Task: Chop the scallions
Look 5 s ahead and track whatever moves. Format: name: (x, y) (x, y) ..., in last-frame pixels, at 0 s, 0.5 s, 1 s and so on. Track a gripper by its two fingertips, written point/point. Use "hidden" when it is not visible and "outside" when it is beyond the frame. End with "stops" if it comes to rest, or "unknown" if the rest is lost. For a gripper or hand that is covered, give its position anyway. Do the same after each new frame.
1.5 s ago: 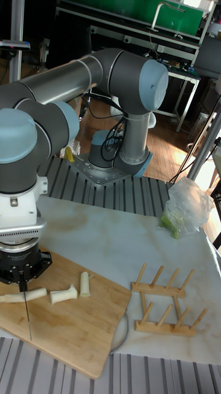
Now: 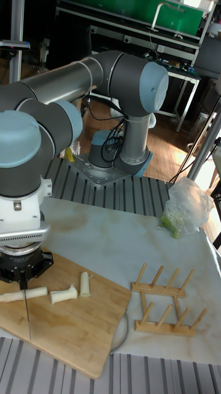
steel kitchen knife: (27, 307) (27, 308) (27, 308) (28, 308) (27, 309) (24, 308) (24, 308) (27, 310) (29, 311) (31, 313) (33, 314)
black two-finger gripper: (21, 289)/(26, 289) (22, 290)/(26, 289) (22, 290)/(27, 290) (23, 291)/(27, 290) (22, 292)/(27, 291) (19, 291)/(24, 290) (19, 291)/(24, 291) (22, 292)/(26, 292) (24, 293)/(29, 293) (26, 295)/(30, 294) (27, 296)/(32, 296)

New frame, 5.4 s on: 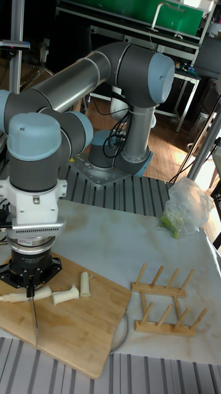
steel kitchen knife: (34, 315) (34, 313) (34, 311) (34, 310) (36, 312) (37, 314) (38, 315) (38, 316) (38, 317) (37, 315) (35, 313)
scallion stalk with ragged end: (16, 298) (15, 296) (15, 294) (15, 293) (16, 295) (17, 296) (18, 298) (18, 299) (17, 300) (16, 298) (15, 297)
straight white scallion segment: (42, 293) (41, 291) (41, 289) (41, 288) (43, 290) (44, 291) (45, 293) (45, 293) (45, 294) (44, 293) (42, 291)
black two-finger gripper: (28, 297)/(33, 297) (28, 295)/(33, 294) (28, 292)/(33, 292) (28, 291)/(33, 291) (30, 293)/(35, 293) (32, 295)/(36, 295) (33, 297)/(37, 297) (32, 298)/(37, 298) (32, 300)/(36, 299) (31, 298)/(35, 297) (30, 296)/(34, 295)

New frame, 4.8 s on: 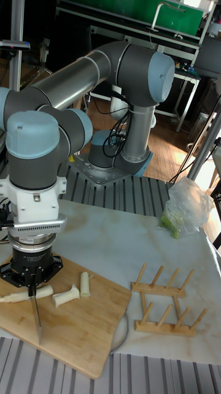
steel kitchen knife: (36, 313) (35, 313) (34, 312) (32, 311) (33, 311) (34, 310) (36, 314) (37, 317) (37, 320) (37, 322) (37, 318)
scallion stalk with ragged end: (16, 297) (15, 296) (14, 295) (14, 294) (14, 294) (14, 294) (15, 296) (16, 299) (16, 302) (16, 305) (15, 303)
straight white scallion segment: (43, 292) (42, 291) (41, 289) (40, 288) (40, 288) (41, 287) (42, 290) (43, 293) (43, 295) stops
black two-finger gripper: (30, 296)/(35, 296) (29, 295)/(33, 295) (28, 294)/(32, 294) (27, 293)/(31, 293) (27, 293)/(32, 293) (28, 293)/(32, 292) (30, 296)/(34, 296) (30, 299)/(35, 299) (30, 302)/(35, 302) (30, 305)/(35, 304) (29, 300)/(34, 300)

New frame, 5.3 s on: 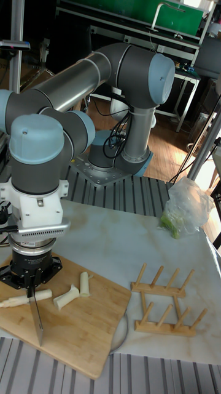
steel kitchen knife: (36, 315) (35, 313) (34, 311) (34, 311) (34, 311) (34, 313) (35, 315) (36, 318) (35, 318) (33, 314) (32, 308)
scallion stalk with ragged end: (15, 302) (15, 300) (14, 298) (14, 298) (14, 298) (14, 300) (15, 303) (15, 307) (14, 307) (14, 306) (13, 304)
black two-finger gripper: (29, 297)/(33, 297) (28, 296)/(32, 296) (27, 295)/(32, 294) (27, 294)/(31, 294) (26, 295)/(31, 294) (27, 296)/(31, 296) (27, 298)/(32, 298) (28, 301)/(33, 300) (27, 301)/(31, 301) (26, 298)/(30, 297) (24, 291)/(29, 291)

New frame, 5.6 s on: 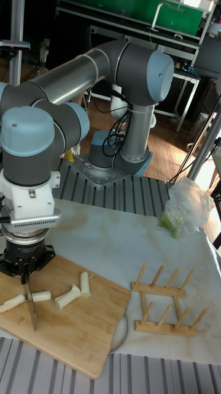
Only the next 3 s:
steel kitchen knife: (30, 301) (33, 302) (40, 301) (47, 300) (58, 299) (72, 299) (86, 299)
black two-finger gripper: (23, 284)/(27, 283) (26, 286)/(30, 285) (33, 284)/(38, 283) (41, 282)/(46, 281) (51, 280)/(56, 280) (67, 279)/(71, 279) (82, 279)/(87, 279)

